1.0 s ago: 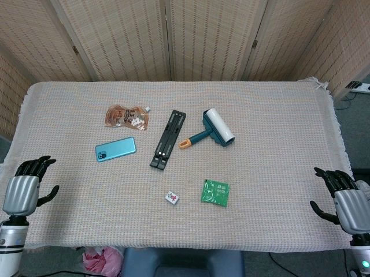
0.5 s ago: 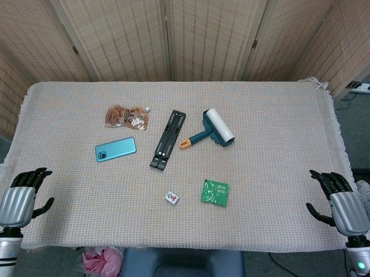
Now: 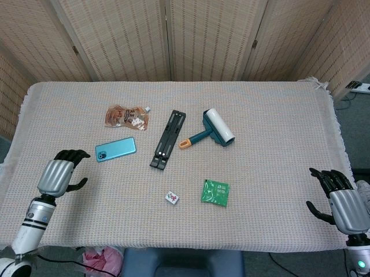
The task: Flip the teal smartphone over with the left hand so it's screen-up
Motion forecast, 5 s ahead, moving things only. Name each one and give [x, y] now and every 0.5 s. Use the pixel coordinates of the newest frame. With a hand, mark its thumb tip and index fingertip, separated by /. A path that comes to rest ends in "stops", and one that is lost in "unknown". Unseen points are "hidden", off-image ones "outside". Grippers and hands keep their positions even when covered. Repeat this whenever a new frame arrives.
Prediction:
left robot hand: [86, 179]/[90, 156] [119, 163]/[127, 144] [124, 147]/[128, 137] [126, 146]/[127, 139] [129, 152]/[132, 145] [119, 163]/[127, 141] [117, 164]/[124, 145] [115, 164]/[121, 145] [114, 164]/[119, 145] [112, 163]/[118, 144] [111, 158]/[117, 147]
right robot hand: [308, 202]/[309, 168] [310, 203]/[313, 169] [312, 202]/[315, 168] [313, 202]/[317, 169] [314, 203]/[318, 169] [311, 203]/[314, 170] [312, 204]/[316, 170] stops

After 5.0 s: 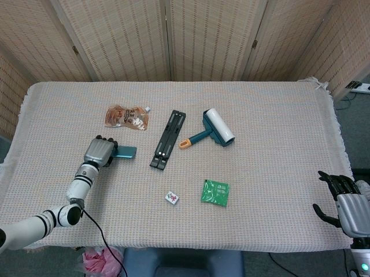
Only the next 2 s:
teal smartphone: [116, 151] [114, 151] [113, 143] stops
left robot hand: [111, 158]/[117, 147] [108, 153]/[111, 147] [99, 148]/[110, 123] [96, 151]/[101, 118] [66, 174]/[63, 145]

